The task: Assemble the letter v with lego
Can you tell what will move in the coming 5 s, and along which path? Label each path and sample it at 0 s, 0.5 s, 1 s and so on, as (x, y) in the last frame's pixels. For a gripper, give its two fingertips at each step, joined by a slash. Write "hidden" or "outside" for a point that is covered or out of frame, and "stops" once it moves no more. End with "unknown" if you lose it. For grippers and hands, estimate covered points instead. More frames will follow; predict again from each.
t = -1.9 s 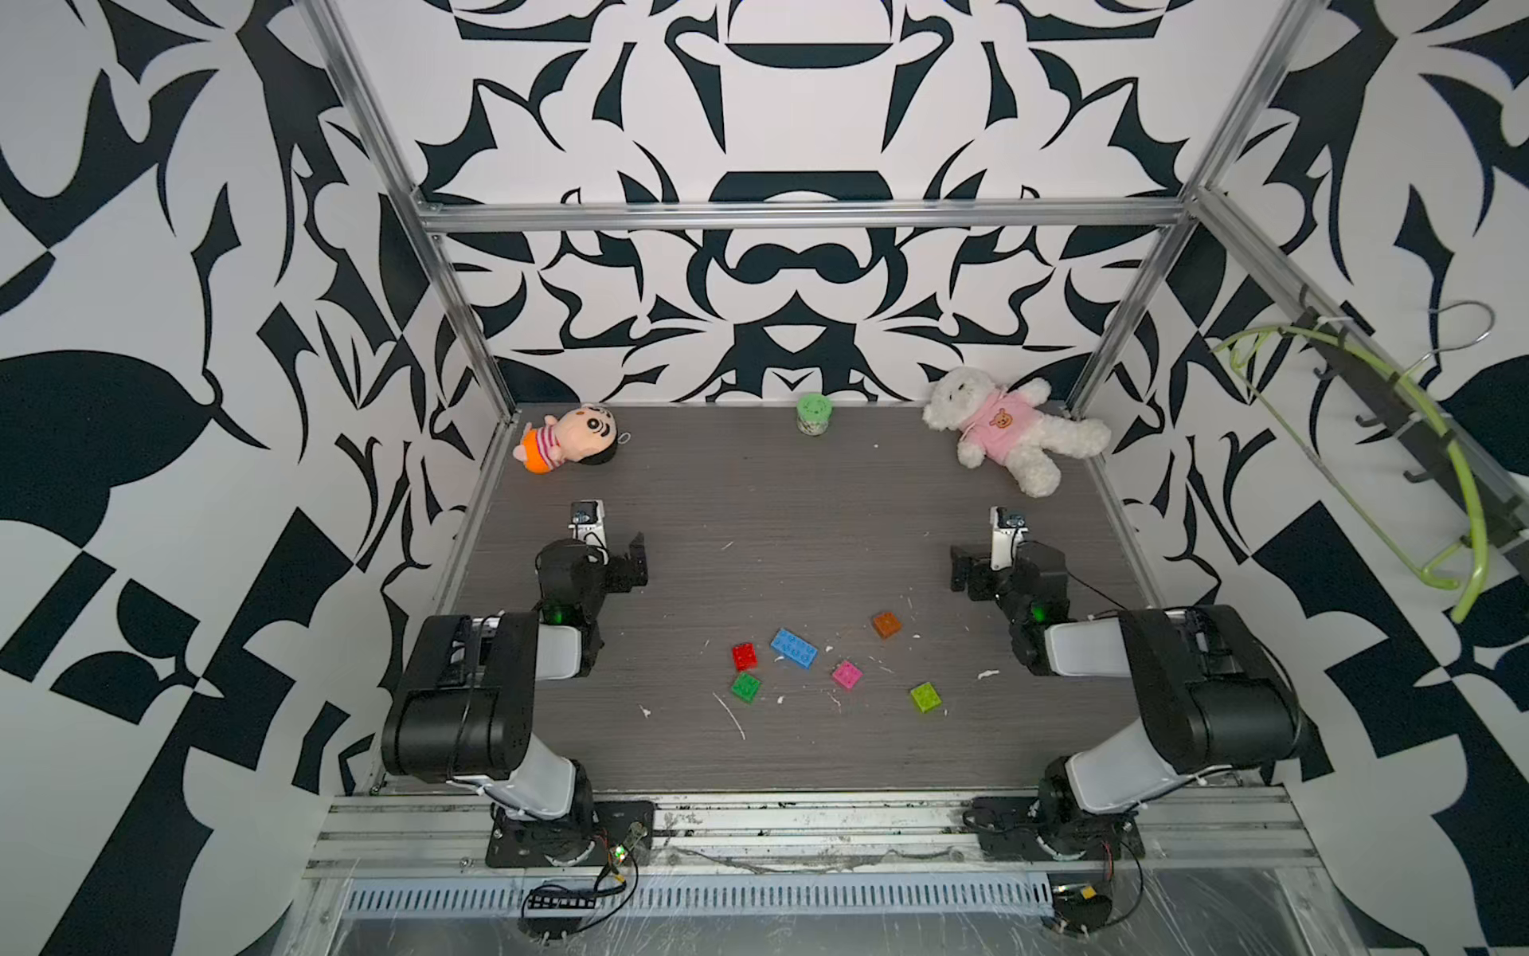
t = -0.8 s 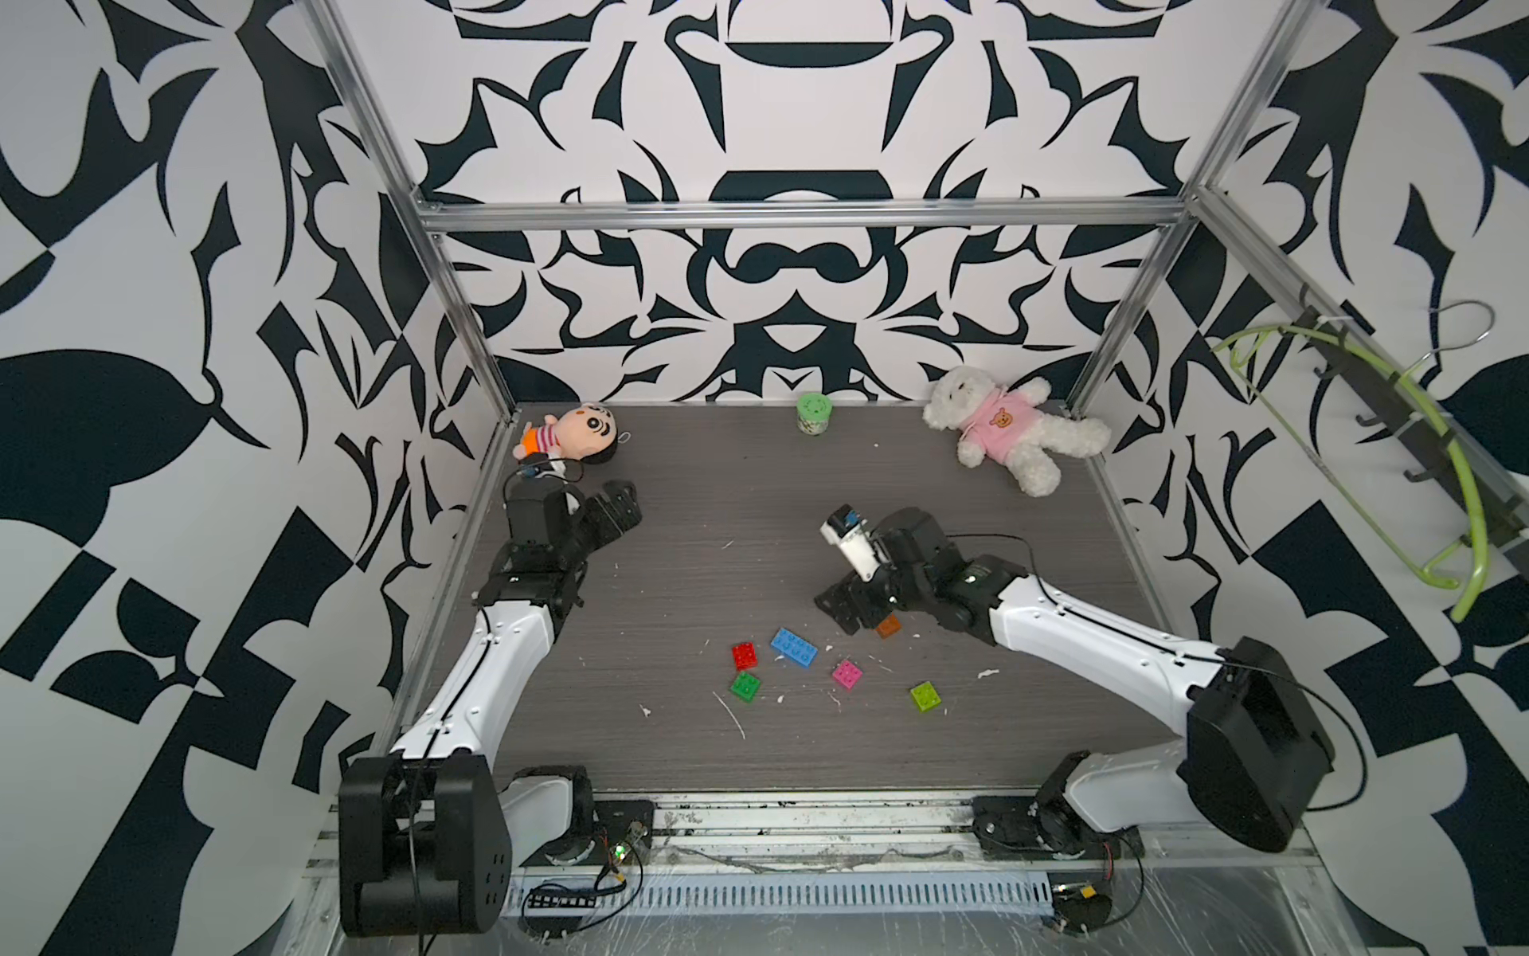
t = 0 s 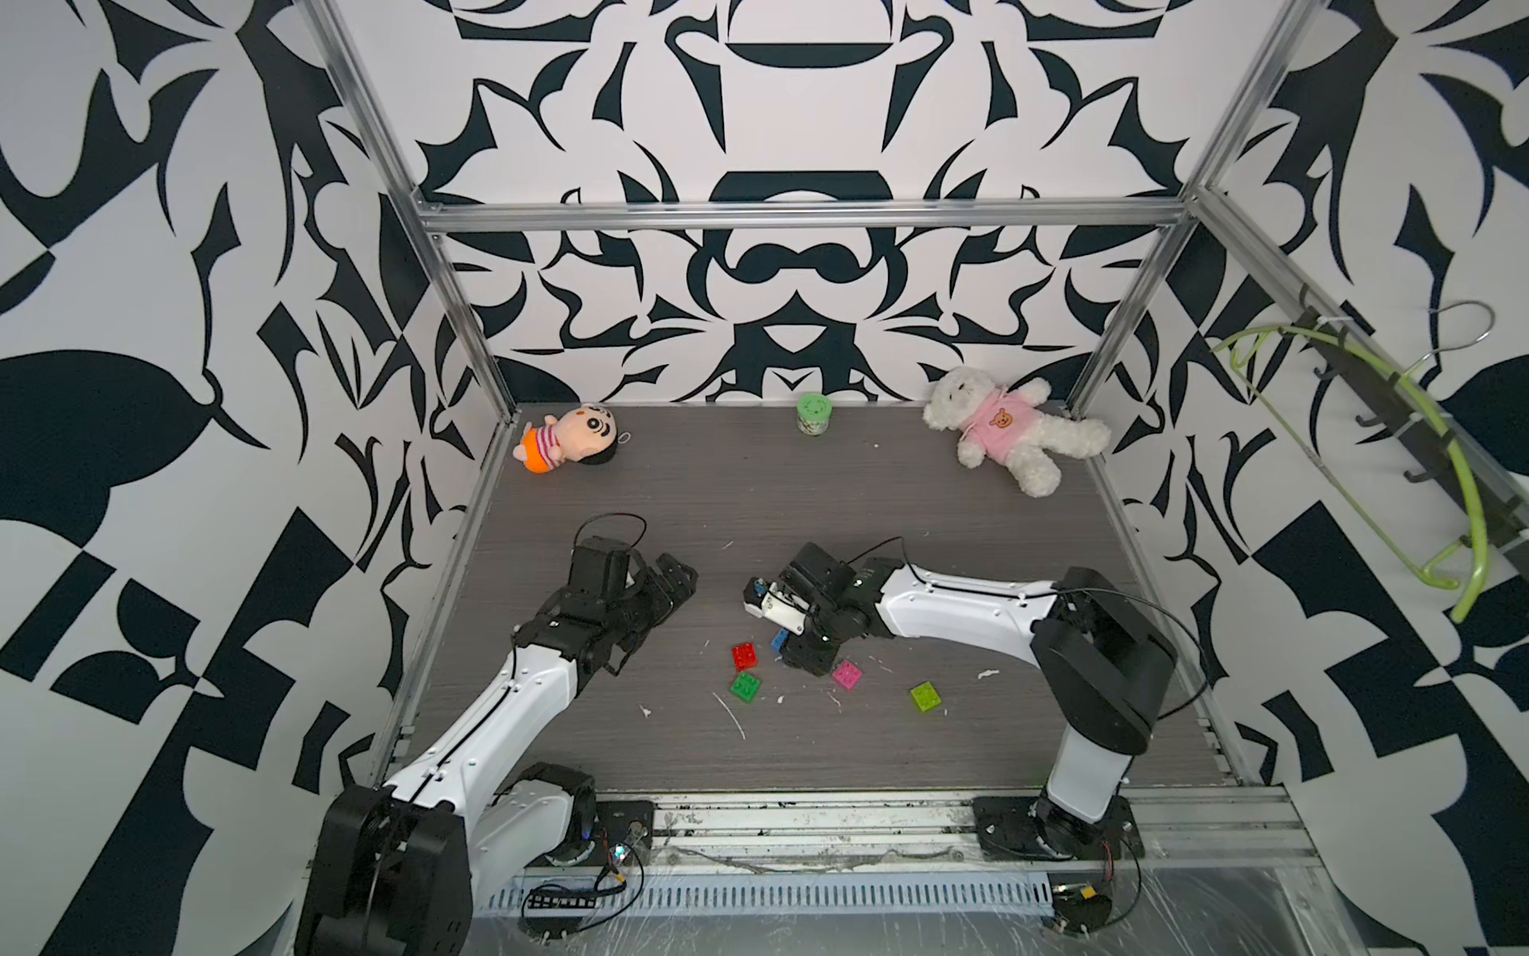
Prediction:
long blue lego brick: (793, 648) (812, 631) (877, 573) (880, 572) (883, 575) (839, 587) (786, 605) stops
red lego brick: (743, 655) (743, 655) (744, 655) (753, 651) (778, 620) (783, 609) hidden (781, 609) stops
left gripper: (695, 583)/(669, 557) (735, 610)/(714, 582) (768, 638)/(747, 624) (767, 648)/(739, 648) (793, 615)/(764, 615) (744, 575)/(724, 549) (702, 574)/(683, 538) (669, 564)/(645, 531) stops
right gripper: (791, 662)/(798, 636) (811, 643)/(824, 622) (875, 587)/(889, 566) (880, 586)/(892, 565) (885, 591)/(896, 568) (845, 602)/(855, 580) (796, 614)/(796, 593) stops

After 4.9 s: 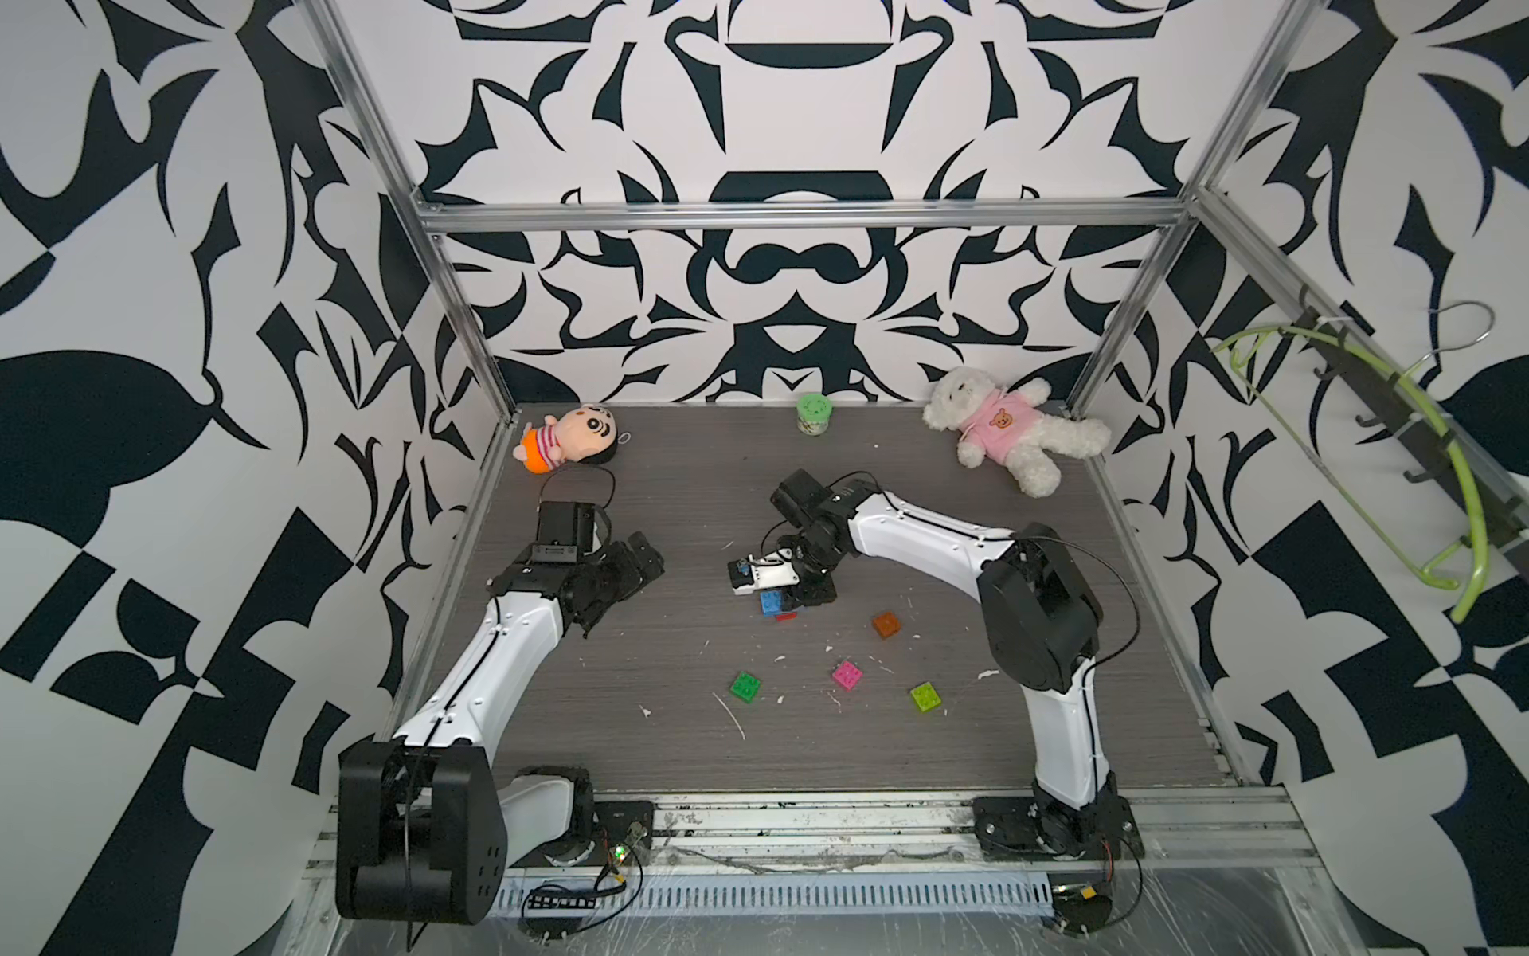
left gripper: (662, 566)/(640, 533) (659, 569)/(638, 535) (658, 570)/(637, 537) (657, 571)/(635, 538) (657, 573)/(635, 539) (664, 568)/(641, 536) (724, 569)/(700, 538) (761, 581)/(740, 557) (761, 589)/(747, 571) (761, 594)/(757, 577) (764, 597)/(768, 581)
right gripper: (788, 609)/(788, 588) (791, 609)/(791, 588) (790, 608)/(788, 588) (788, 607)/(786, 588) (784, 604)/(783, 585) (783, 596)/(784, 573) (840, 591)/(833, 563) (885, 601)/(873, 576) (891, 612)/(879, 588) (890, 623)/(878, 599) (885, 635)/(872, 613)

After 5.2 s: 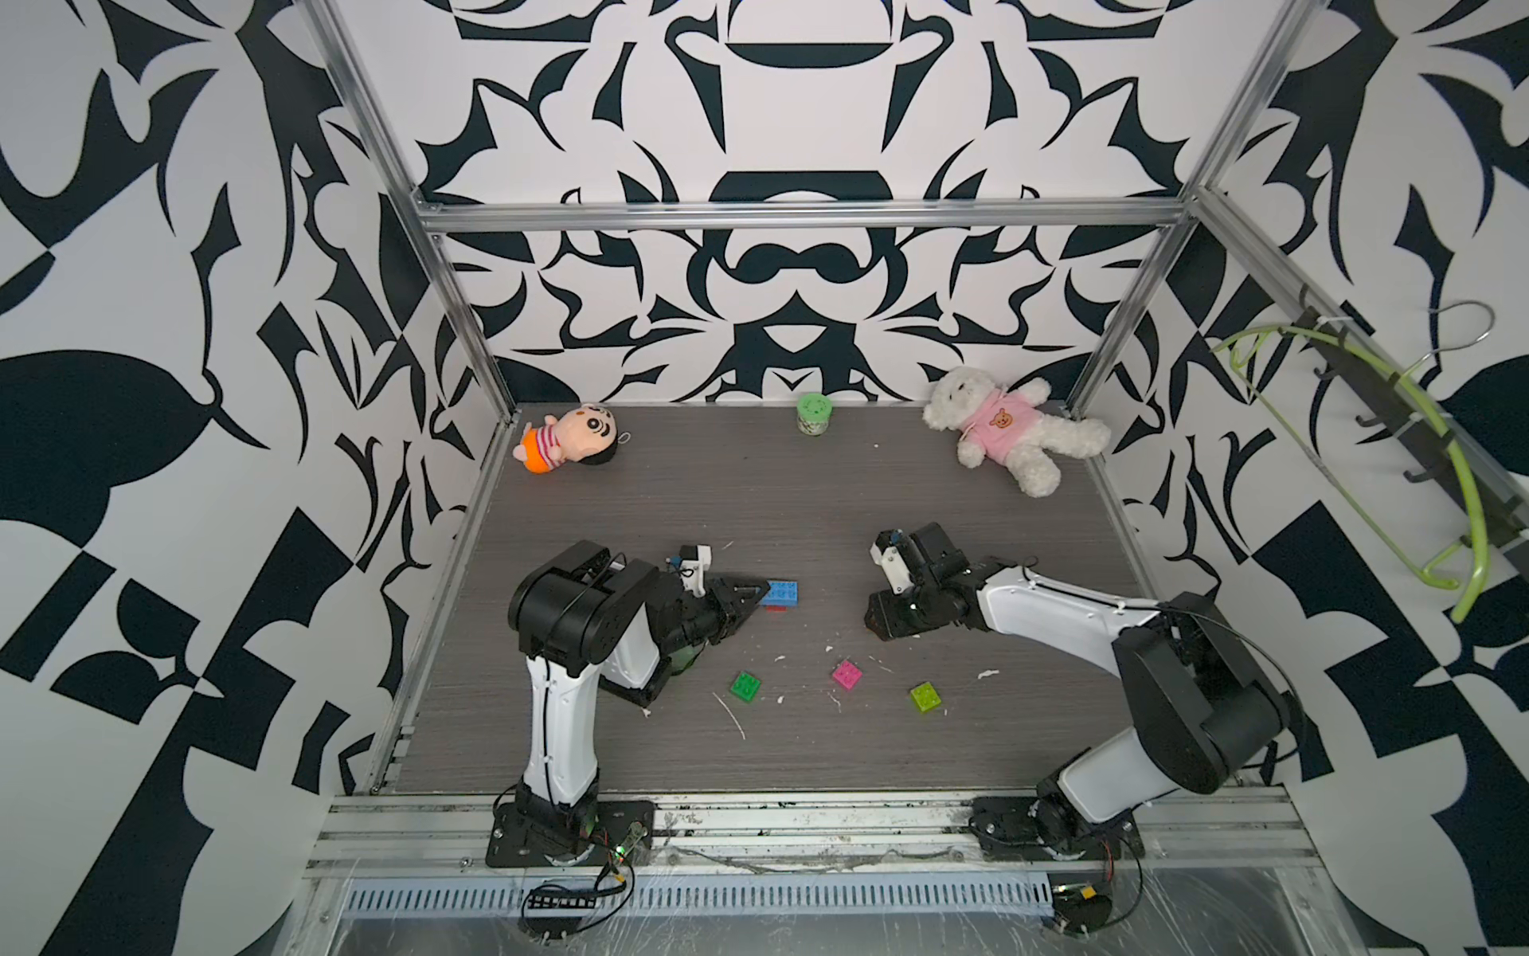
right gripper: (882, 638)/(867, 617) (867, 638)/(853, 614) (837, 617)/(824, 597) (791, 593)/(791, 572) (790, 595)/(790, 574) (788, 596)/(788, 574) (786, 597)/(788, 576) (786, 597)/(788, 576) (785, 591)/(785, 570) (798, 570)/(780, 549) (829, 583)/(808, 557)

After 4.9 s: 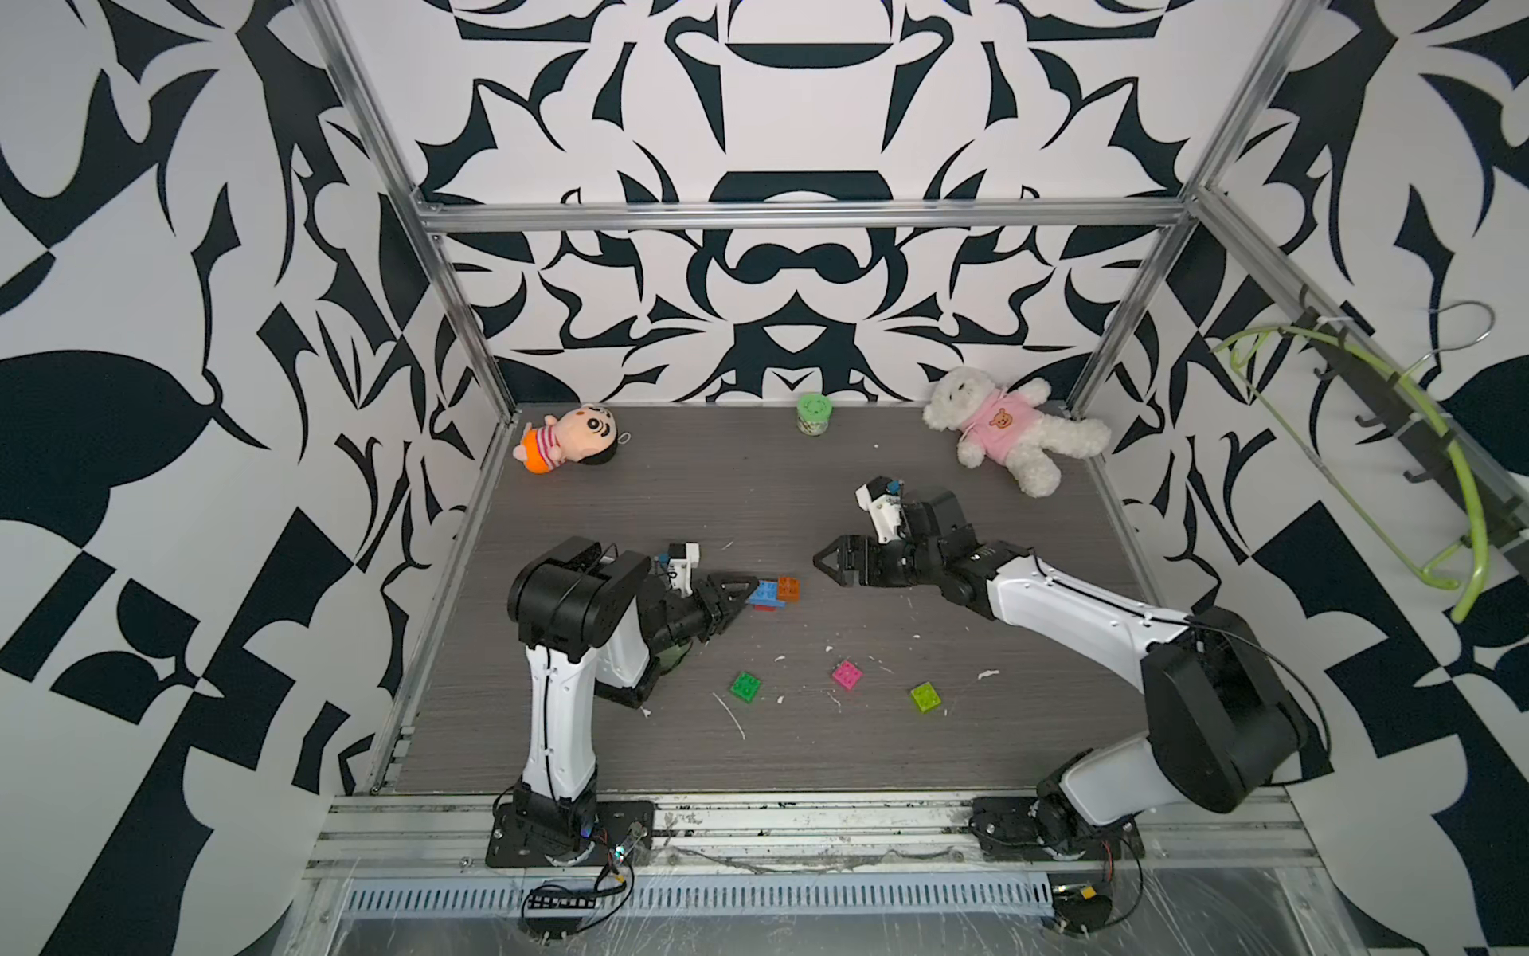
left gripper: (753, 595)/(760, 578) (749, 597)/(757, 578) (738, 597)/(745, 574) (727, 596)/(733, 571) (722, 595)/(726, 569) (722, 595)/(726, 569) (719, 595)/(724, 569) (721, 597)/(725, 570) (724, 599)/(729, 574) stops
right gripper: (836, 583)/(815, 557) (800, 581)/(781, 560) (791, 591)/(772, 566) (783, 600)/(764, 573) (777, 603)/(758, 574) (774, 600)/(755, 569) (776, 599)/(755, 569) (812, 594)/(789, 566) (826, 593)/(802, 564) (802, 600)/(783, 570) (781, 601)/(766, 576)

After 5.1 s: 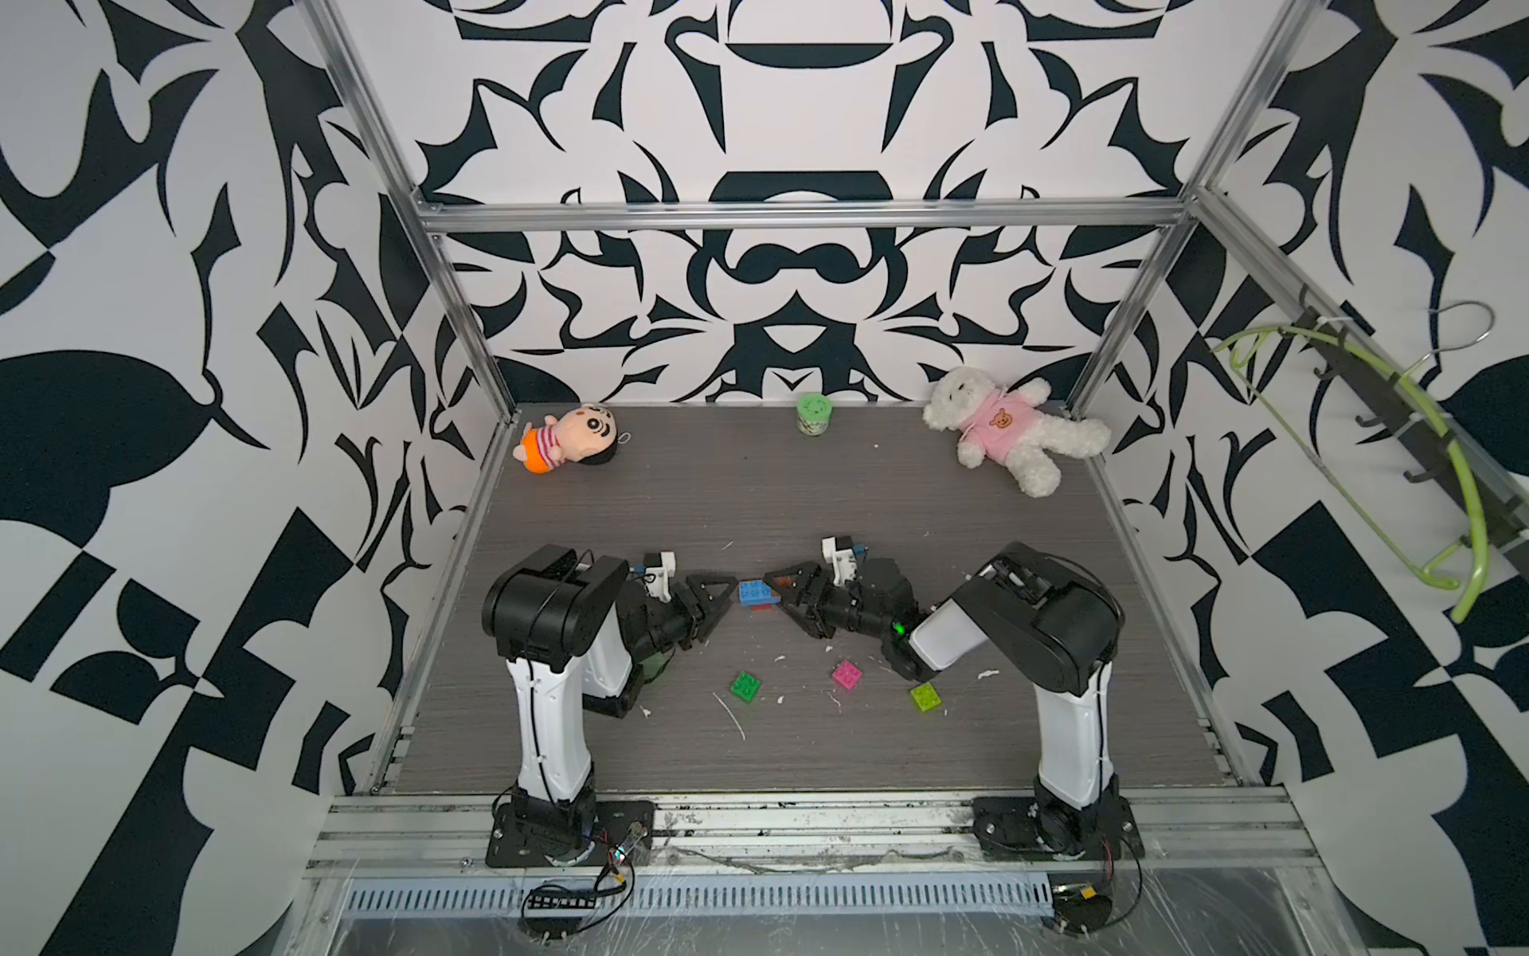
long blue lego brick: (757, 590) (759, 590) (759, 590) (756, 590) (759, 590) (787, 589) (793, 595) stops
red lego brick: (760, 597) (760, 597) (759, 597) (757, 597) (762, 597) (789, 596) stops
orange lego brick: (781, 583) (783, 583) (783, 583) (780, 583) (783, 583) (811, 582) (817, 588) stops
left gripper: (731, 602)/(738, 578) (737, 602)/(742, 582) (739, 602)/(745, 583) (739, 600)/(744, 580) (730, 606)/(738, 579) (731, 622)/(737, 593) (758, 634)/(740, 606) (759, 675)/(735, 661) (761, 688)/(735, 681) (772, 657)/(746, 650) (785, 600)/(761, 593)
right gripper: (779, 600)/(764, 576) (777, 598)/(764, 576) (776, 597)/(764, 576) (774, 597)/(762, 576) (779, 597)/(766, 576) (809, 597)/(795, 575) (815, 602)/(801, 581) stops

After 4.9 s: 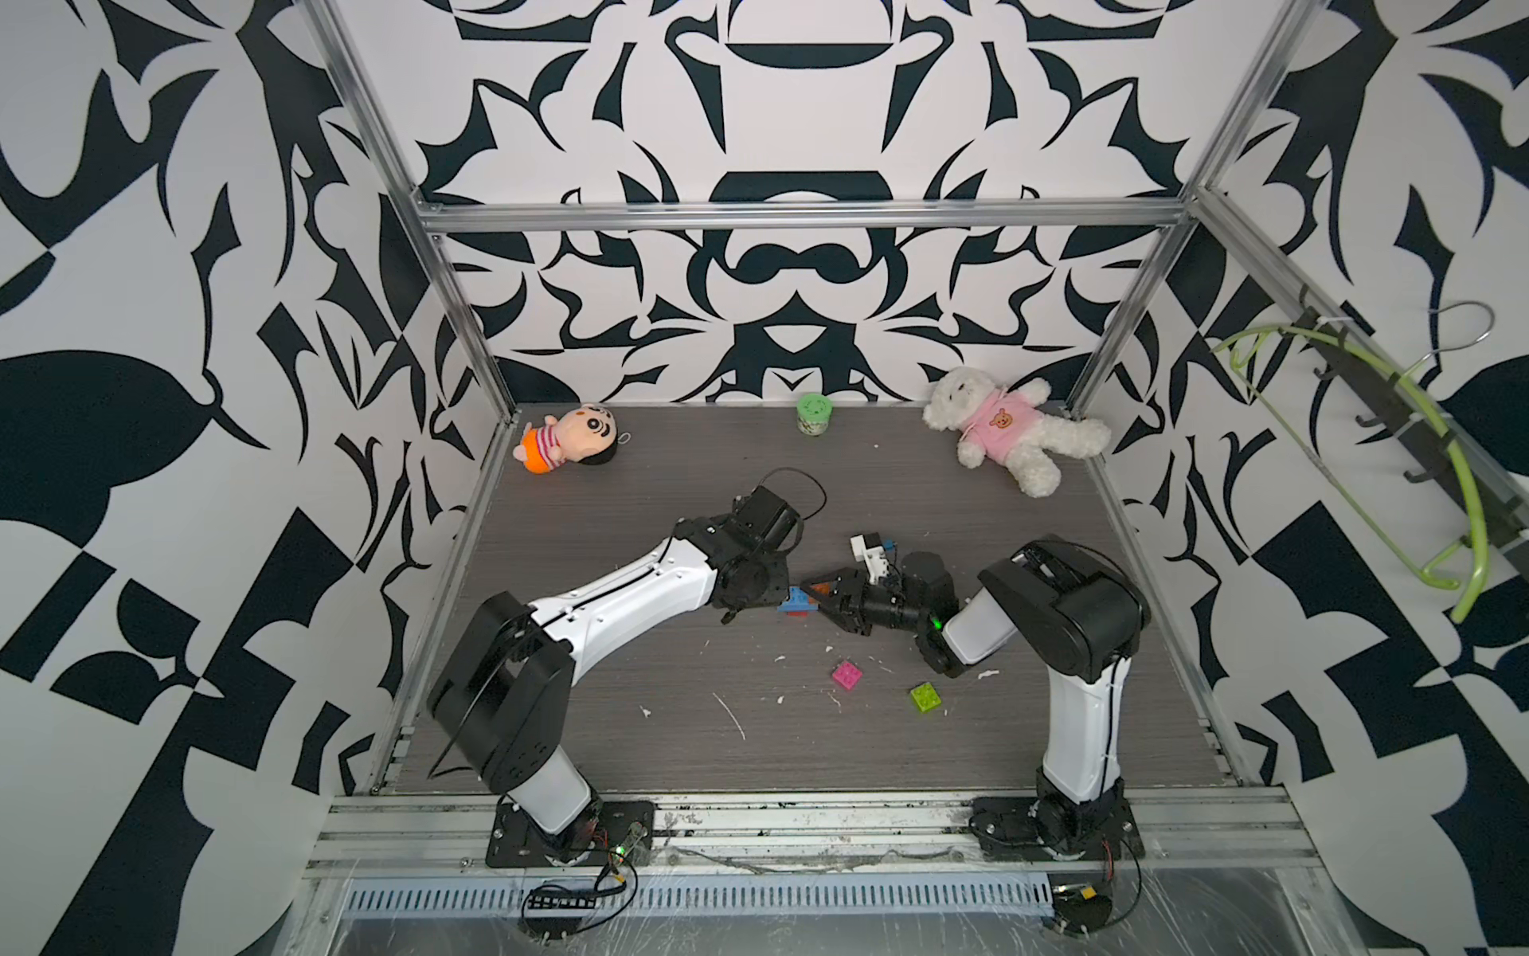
left gripper: (784, 600)/(760, 593) (791, 600)/(767, 593) (793, 600)/(769, 593) (793, 598)/(767, 593) (793, 597)/(767, 593) (793, 597)/(767, 593) (795, 595)/(765, 593) (787, 595)/(773, 564) (769, 593)/(752, 558) (774, 593)/(757, 562) (781, 600)/(769, 571)

